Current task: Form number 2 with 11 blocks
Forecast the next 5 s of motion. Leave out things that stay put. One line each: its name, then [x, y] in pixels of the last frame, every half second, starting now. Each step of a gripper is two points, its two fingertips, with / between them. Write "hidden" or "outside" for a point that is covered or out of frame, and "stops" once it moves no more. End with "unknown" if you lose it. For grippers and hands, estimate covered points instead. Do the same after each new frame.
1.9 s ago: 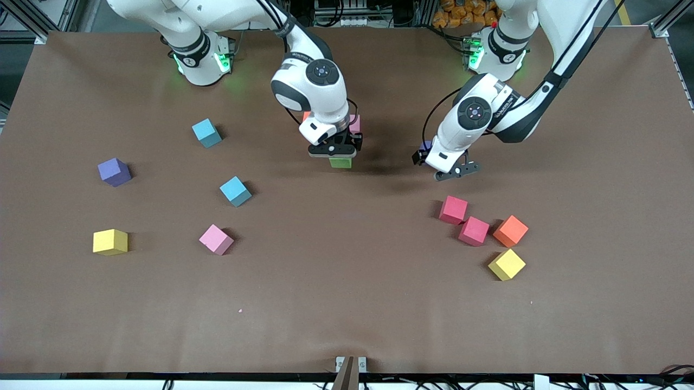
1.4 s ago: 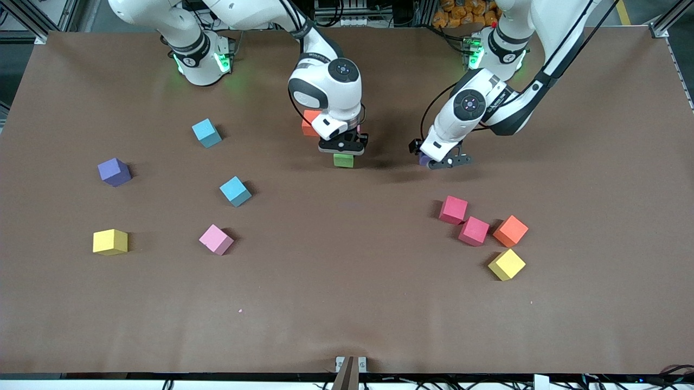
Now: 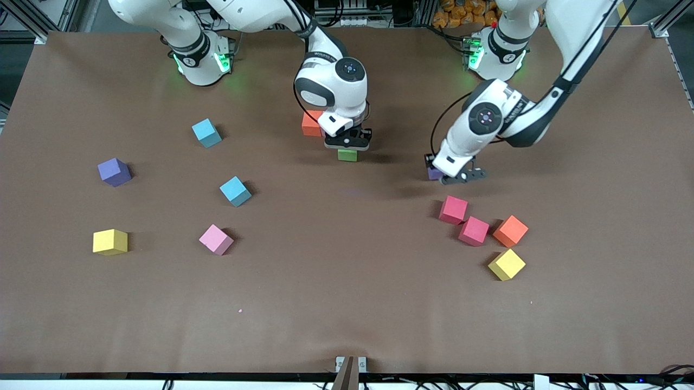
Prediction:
purple block: [436, 170] [444, 184] [443, 187] [439, 190] [434, 193] [426, 196] [415, 197] [406, 198] [385, 192] hidden hidden
robot's left gripper: [431, 167]/[447, 164] [438, 182]/[454, 178] [438, 184]/[454, 180] [436, 188]/[452, 183] [434, 191]/[450, 186] [417, 193]/[433, 188] [408, 195]/[424, 190] [400, 195]/[416, 190] [375, 188]/[392, 184] [351, 173]/[367, 171] [345, 165]/[361, 163]
robot's right gripper: [340, 148]/[356, 149] [341, 146]/[358, 147] [341, 146]/[358, 147] [341, 146]/[358, 146] [336, 144]/[363, 145] [338, 145]/[364, 146] [337, 149]/[364, 149] [323, 147]/[351, 147] [287, 169]/[319, 169] [238, 189]/[272, 187] [171, 205]/[206, 199]

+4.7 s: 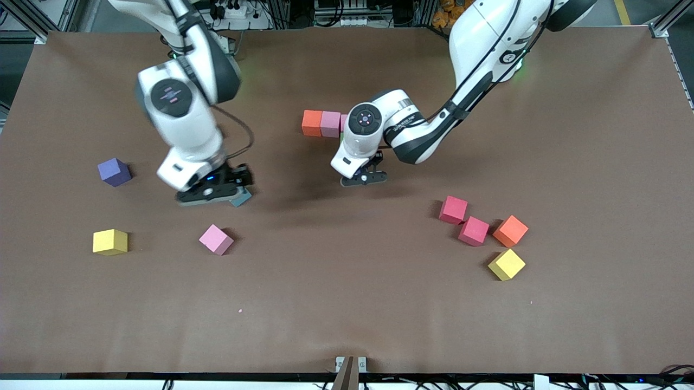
light pink block: [216, 239] [216, 239] [216, 239] [216, 239] [216, 239] [216, 239] [219, 240] [239, 231] [269, 214] [297, 199] [307, 190]
robot's left gripper: [348, 169]/[364, 167] [345, 164]/[361, 162] [344, 164]/[360, 162] [342, 163]/[358, 161] [341, 162]/[357, 160] [337, 167]/[364, 163] [358, 187]/[387, 179] [403, 215]/[428, 197] [444, 223]/[465, 202] [447, 220]/[466, 197] [449, 216]/[460, 191]
robot's right gripper: [210, 195]/[246, 191] [161, 212]/[194, 203] [185, 237]/[213, 221] [193, 245]/[218, 226] [202, 251]/[225, 232] [211, 251]/[229, 236] [213, 252]/[227, 239] [237, 243]/[250, 228] [288, 212]/[298, 196] [291, 210]/[301, 194] [309, 194]/[315, 178]

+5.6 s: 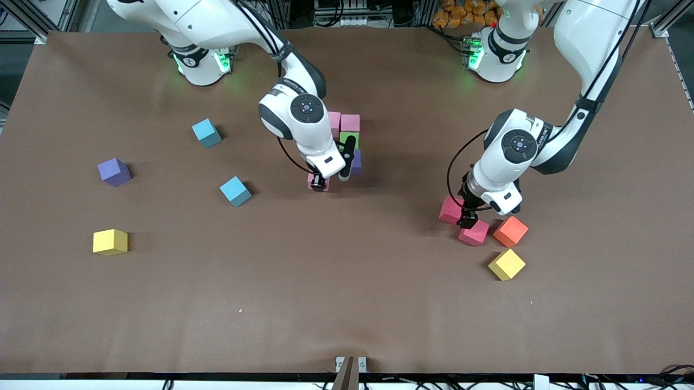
light pink block: [319, 180] [324, 174] [326, 169] [327, 165] stops
robot's right gripper: [322, 187]/[325, 171] [327, 182]/[330, 167] [330, 177]/[332, 161] [330, 174]/[332, 158] stops

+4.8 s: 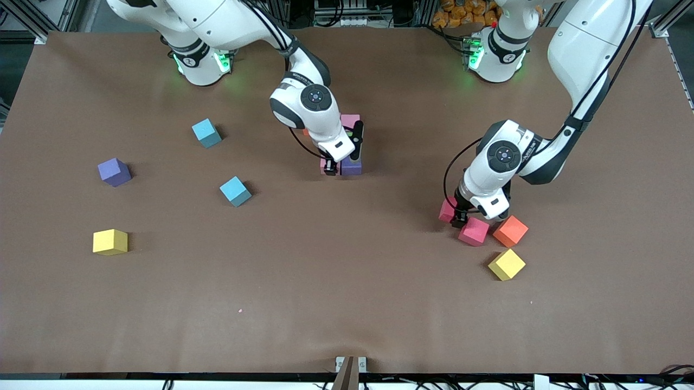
crimson block: [453, 210] [455, 214] [456, 217] [452, 217] [438, 213] [416, 205] [379, 187] [341, 169] [312, 156] stops
robot's left gripper: [454, 223]/[457, 198] [455, 222]/[457, 205] [458, 226]/[460, 209] [457, 227]/[459, 209] [440, 221]/[442, 203] [418, 214]/[418, 196] [378, 194]/[378, 176] [333, 163]/[331, 145] [312, 164]/[311, 147] stops
robot's right gripper: [334, 172]/[337, 157] [334, 174]/[337, 154] [332, 174]/[336, 150] [332, 173]/[336, 149] [326, 171]/[330, 145] [290, 175]/[300, 149] [203, 214]/[227, 190] [137, 217]/[168, 198] [122, 214]/[152, 199] [159, 216]/[185, 197] [186, 214]/[208, 193]

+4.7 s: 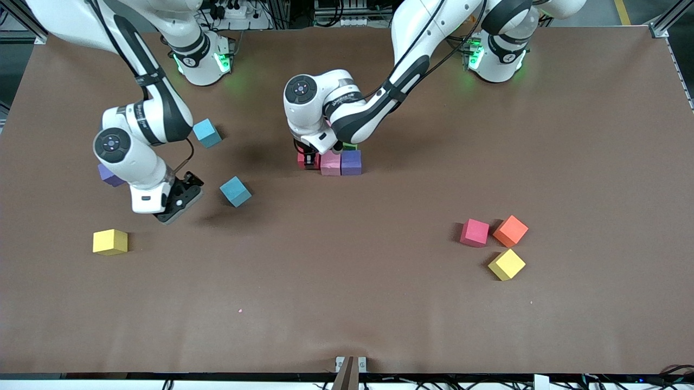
teal block: [235, 191] [235, 191] [235, 191] [236, 191] [237, 191] [243, 191] [252, 190] [262, 190] [276, 188] [297, 185] [303, 184]
robot's left gripper: [310, 164]/[310, 147] [312, 167]/[312, 151] [312, 168]/[312, 153] [312, 171]/[311, 146] [323, 176]/[322, 149] [386, 228]/[382, 197] [442, 246]/[440, 215] [466, 239]/[469, 209] [466, 228]/[471, 200] [473, 233]/[478, 204] [477, 239]/[481, 211]
robot's right gripper: [174, 215]/[197, 195] [202, 211]/[224, 190] [218, 205]/[241, 186] [219, 203]/[241, 184] [224, 199]/[245, 180] [232, 199]/[247, 185] [227, 203]/[242, 192] [245, 200]/[262, 194] [284, 194]/[301, 194] [300, 189]/[317, 191] [300, 189]/[317, 190]

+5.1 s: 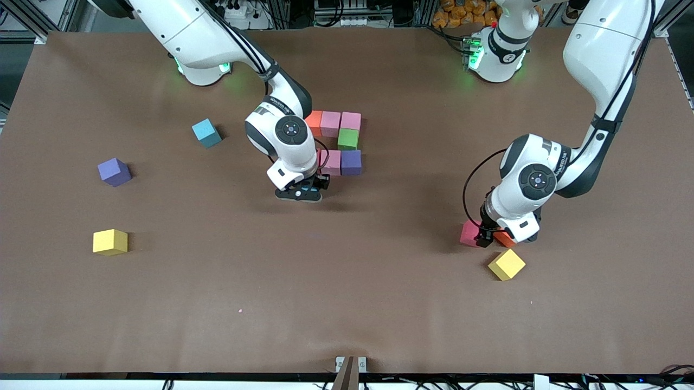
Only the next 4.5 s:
crimson block: [474, 233] [474, 233] [474, 233] [474, 233] [474, 232] [472, 236] [449, 238] [403, 232] [358, 221] [332, 212]
robot's left gripper: [478, 240]/[483, 212] [480, 241]/[485, 214] [479, 244]/[484, 216] [475, 245]/[480, 218] [472, 245]/[477, 222] [473, 248]/[477, 231] [452, 250]/[458, 233] [397, 240]/[407, 226] [343, 228]/[359, 219] [314, 214]/[333, 210]
robot's right gripper: [300, 189]/[317, 190] [301, 186]/[318, 187] [300, 184]/[317, 184] [303, 181]/[320, 181] [302, 180]/[318, 180] [299, 179]/[318, 180] [293, 180]/[320, 181] [266, 187]/[296, 190] [194, 205]/[226, 204] [134, 217]/[165, 208]

